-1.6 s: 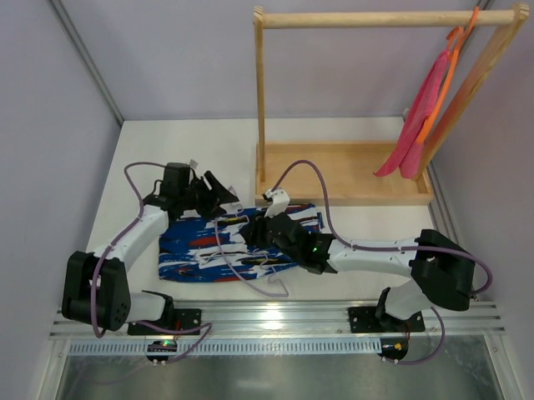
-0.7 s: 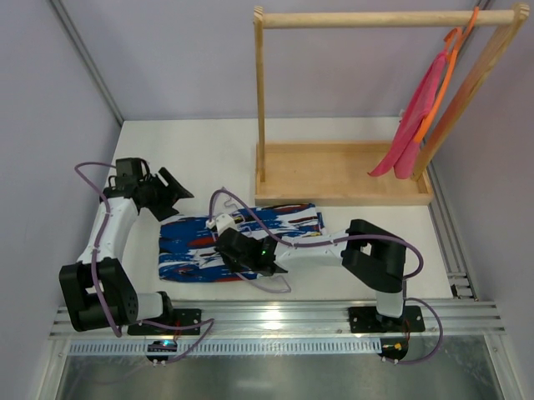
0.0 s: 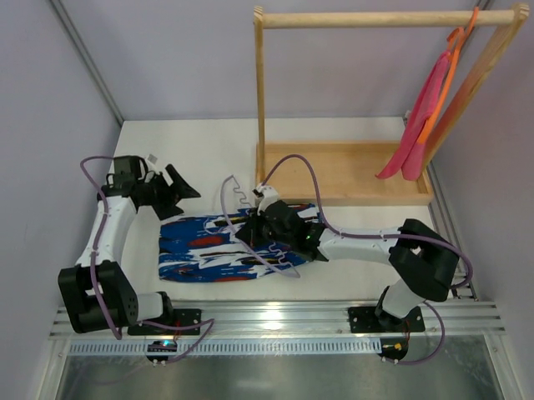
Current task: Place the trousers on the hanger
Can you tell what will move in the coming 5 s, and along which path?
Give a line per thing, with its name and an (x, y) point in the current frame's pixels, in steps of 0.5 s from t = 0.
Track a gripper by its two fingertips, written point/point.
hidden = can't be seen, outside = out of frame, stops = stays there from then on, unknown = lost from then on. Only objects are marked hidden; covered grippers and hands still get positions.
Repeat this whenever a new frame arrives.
lilac hanger: (251, 230) (249, 232) (246, 234) (241, 242) (240, 242) (240, 242) (249, 229) (254, 228) (250, 233) (245, 240) (249, 242)
robot's left gripper: (184, 210)/(200, 195) (211, 215)/(222, 198) (222, 211)/(229, 200) (226, 212)/(232, 201) (228, 212)/(234, 201) (228, 212)/(235, 200) (217, 207)/(226, 193) (188, 211)/(198, 195) (217, 216)/(227, 201) (230, 212)/(239, 197) (241, 205)/(251, 190)
robot's right gripper: (236, 236)/(236, 236) (232, 236)/(232, 236) (230, 235)/(231, 235) (230, 237)/(243, 232) (224, 238)/(238, 228) (228, 240)/(239, 230) (234, 235)/(235, 235) (240, 232)/(241, 231) (224, 236)/(224, 236) (231, 232)/(239, 233) (228, 233)/(249, 224)

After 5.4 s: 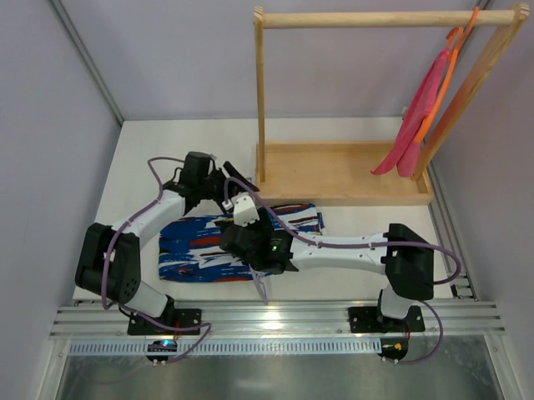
blue patterned trousers: (236, 244) (236, 244) (236, 244) (236, 244) (236, 244) (236, 244) (237, 244) (245, 241) (248, 241) (249, 241) (261, 241)
robot's left gripper: (247, 205)/(258, 190) (248, 207)/(259, 192) (243, 211)/(256, 196) (174, 210)/(186, 193) (161, 244)/(175, 225) (158, 250)/(172, 231) (168, 240)/(168, 240) (185, 214)/(186, 214) (198, 222)/(198, 222) (198, 221)/(198, 221) (240, 220)/(240, 220)
robot's right gripper: (237, 237)/(260, 227) (248, 233)/(256, 229) (267, 233)/(270, 232) (265, 233)/(268, 233) (264, 234)/(266, 234) (270, 235)/(272, 235) stops

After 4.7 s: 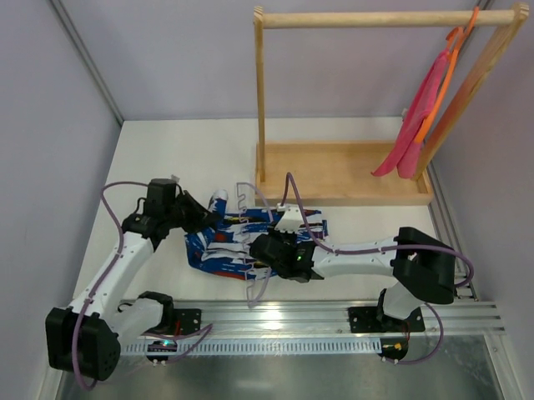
blue patterned trousers: (253, 241) (266, 241) (270, 241) stops
robot's left gripper: (218, 219)/(218, 218) (250, 228)/(250, 228) (261, 228)/(267, 222) (226, 214)/(229, 213) (246, 254)/(246, 254) (254, 250)/(255, 250) (241, 242)/(253, 235) stops
robot's right gripper: (270, 237)/(273, 237) (272, 236)/(274, 236) (274, 237)/(276, 237) (275, 237)/(277, 237) (275, 238)/(277, 238) (260, 242)/(266, 242) (252, 246)/(261, 245) (245, 249)/(255, 248) (242, 251)/(251, 250) (246, 256)/(253, 255) (245, 260)/(251, 258)

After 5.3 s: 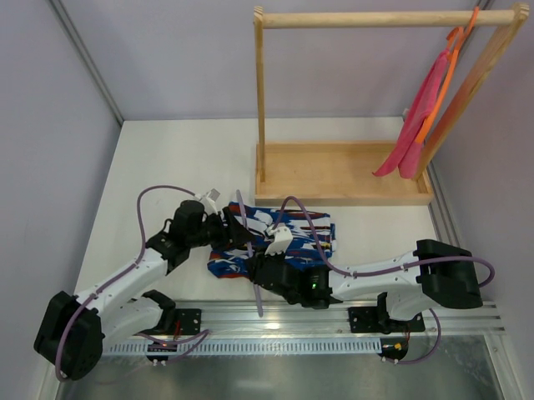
lilac hanger: (250, 252) (249, 250) (247, 249) (247, 249) (247, 249) (245, 249) (239, 248) stops
robot's left gripper: (244, 242)/(255, 237) (249, 237)/(253, 235) (252, 235)/(253, 235) (253, 235)/(254, 234) (253, 235)/(253, 234) (249, 233)/(250, 233) (239, 231)/(240, 230) stops
robot's right gripper: (245, 261)/(250, 260) (244, 261)/(249, 260) (249, 253)/(263, 253) (260, 237)/(277, 244) (255, 239)/(268, 248) (267, 235)/(267, 235) (293, 239)/(293, 239) (287, 244)/(297, 245) (238, 262)/(244, 262) (262, 271)/(268, 271) (265, 257)/(278, 260)

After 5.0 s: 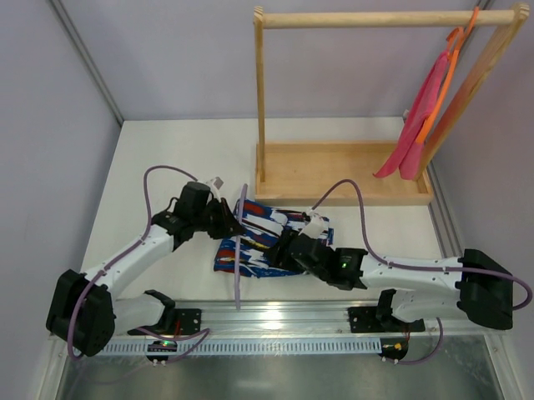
lilac hanger: (239, 246) (243, 246) (239, 244) (237, 242) (237, 243) (229, 246) (222, 242) (221, 242) (227, 247) (224, 248) (222, 250)
wooden clothes rack: (367, 121) (367, 121) (367, 121) (368, 121) (374, 120) (383, 118) stops
orange hanger with pink cloth: (425, 113) (425, 113) (425, 113) (425, 113) (432, 111) (448, 108) (440, 109) stops
robot's left gripper: (243, 232)/(244, 231) (249, 232)/(249, 232) (245, 230)/(246, 230) (234, 226)/(234, 226) (241, 229)/(242, 229) (223, 229)/(223, 229) (218, 227)/(218, 226) (213, 230)/(214, 230) (218, 240)/(224, 233) (211, 242)/(221, 233) (209, 244)/(220, 233)
robot's right gripper: (265, 254)/(279, 257) (270, 237)/(284, 242) (261, 246)/(261, 246) (295, 232)/(295, 233) (298, 229)/(299, 229) (290, 240)/(291, 240) (250, 227)/(250, 227) (291, 227)/(291, 227) (296, 247)/(299, 247) (292, 252)/(299, 253) (288, 251)/(296, 251)

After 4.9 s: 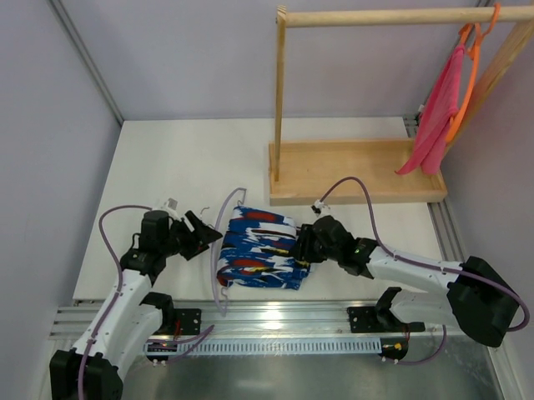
blue patterned trousers: (264, 249) (264, 249) (264, 249) (260, 249) (259, 249) (259, 249) (280, 256) (282, 258) (280, 258) (274, 252) (271, 249)
lilac hanger: (221, 250) (224, 250) (220, 250) (221, 249) (218, 248) (221, 248) (233, 253) stops
robot's left gripper: (209, 245)/(220, 234) (211, 241)/(222, 231) (210, 241)/(218, 234) (207, 233)/(215, 226) (209, 235)/(220, 228) (215, 236)/(215, 235) (221, 247)/(222, 246) (220, 248)/(221, 248) stops
robot's right gripper: (290, 252)/(298, 253) (283, 248)/(292, 249) (277, 246)/(283, 246) (259, 238)/(260, 238) (250, 234)/(251, 234) (253, 235)/(254, 235) (306, 241)/(307, 241) (308, 254)/(319, 256) (323, 256)/(338, 262) (318, 258)/(318, 258) (299, 236)/(317, 238)

